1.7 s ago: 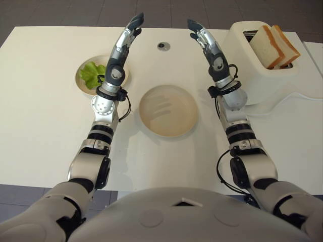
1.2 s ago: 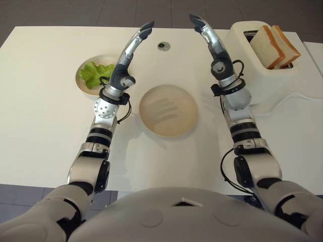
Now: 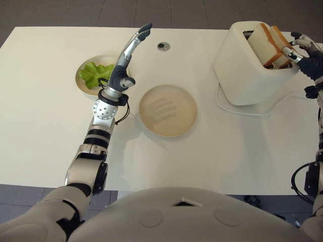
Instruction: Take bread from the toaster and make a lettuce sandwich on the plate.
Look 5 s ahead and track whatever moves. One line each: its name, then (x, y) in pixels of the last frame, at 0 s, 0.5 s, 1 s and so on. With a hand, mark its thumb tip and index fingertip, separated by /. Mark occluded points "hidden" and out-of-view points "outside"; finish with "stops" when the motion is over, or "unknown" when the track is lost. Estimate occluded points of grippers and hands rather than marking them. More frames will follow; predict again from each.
white bread slice: (279, 48) (246, 58) (212, 67) (190, 84) (176, 105) (168, 117) stops
white bread slice: (264, 45) (265, 46) (266, 46) (266, 46) (266, 46) (266, 46) (266, 46) (266, 46) (266, 46) (266, 46) (271, 35)
green lettuce leaf: (96, 75) (100, 74) (103, 74) (106, 75) (108, 78) (108, 80) (110, 76) (135, 79) (162, 103) (173, 116) (174, 117)
round tan plate: (168, 111) (168, 111) (168, 111) (168, 113) (169, 117) stops
left robot hand: (134, 83)/(152, 23) (128, 81)/(134, 38) (122, 79)/(115, 53) (121, 80)/(111, 61) (122, 82)/(115, 65) (119, 85)/(113, 70) (116, 82)/(111, 69) (141, 78)/(140, 73) (167, 102)/(166, 98) (169, 127)/(182, 104) (166, 129)/(182, 100)
right robot hand: (283, 49)/(290, 43) (253, 54)/(257, 45) (223, 59)/(225, 47) (205, 70)/(201, 56) (195, 85)/(182, 68) (189, 94)/(171, 76) (191, 93)/(173, 74) (198, 86)/(176, 63) (213, 79)/(183, 51) (235, 66)/(208, 35) (259, 44)/(244, 22)

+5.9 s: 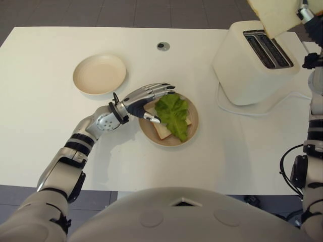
white bread slice: (168, 117) (167, 118) (167, 118) (165, 115) (166, 111) (164, 110) (163, 103) (162, 95) (161, 86) (161, 82) (161, 79)
white bread slice: (281, 9) (233, 57) (185, 104) (168, 111) (170, 108) (169, 109) (169, 101) (168, 92) (168, 82) (168, 77) (167, 74)
green lettuce leaf: (173, 115) (173, 115) (173, 115) (169, 114) (170, 111) (170, 110) (169, 103) (168, 94) (168, 85) (167, 81) (167, 78)
round tan plate: (169, 119) (169, 119) (169, 119) (166, 116) (167, 113) (165, 112) (164, 105) (164, 95) (164, 86) (163, 82) (163, 79)
left robot hand: (160, 122)/(175, 92) (134, 115)/(165, 82) (107, 108)/(154, 72) (149, 139)/(177, 113) (162, 135)/(177, 118) (163, 134)/(174, 122) (160, 129)/(167, 120) (156, 123)/(161, 116) (152, 117)/(155, 112) (135, 102)/(144, 76) (115, 85)/(132, 31)
right robot hand: (304, 2)/(311, 1) (246, 48)/(248, 43) (189, 94)/(186, 85) (169, 101)/(167, 92) (179, 90)/(170, 88) (185, 75)/(166, 66) (185, 83)/(168, 75) (183, 99)/(171, 93) (181, 114)/(174, 112) (205, 92)/(184, 80) (236, 61)/(196, 35)

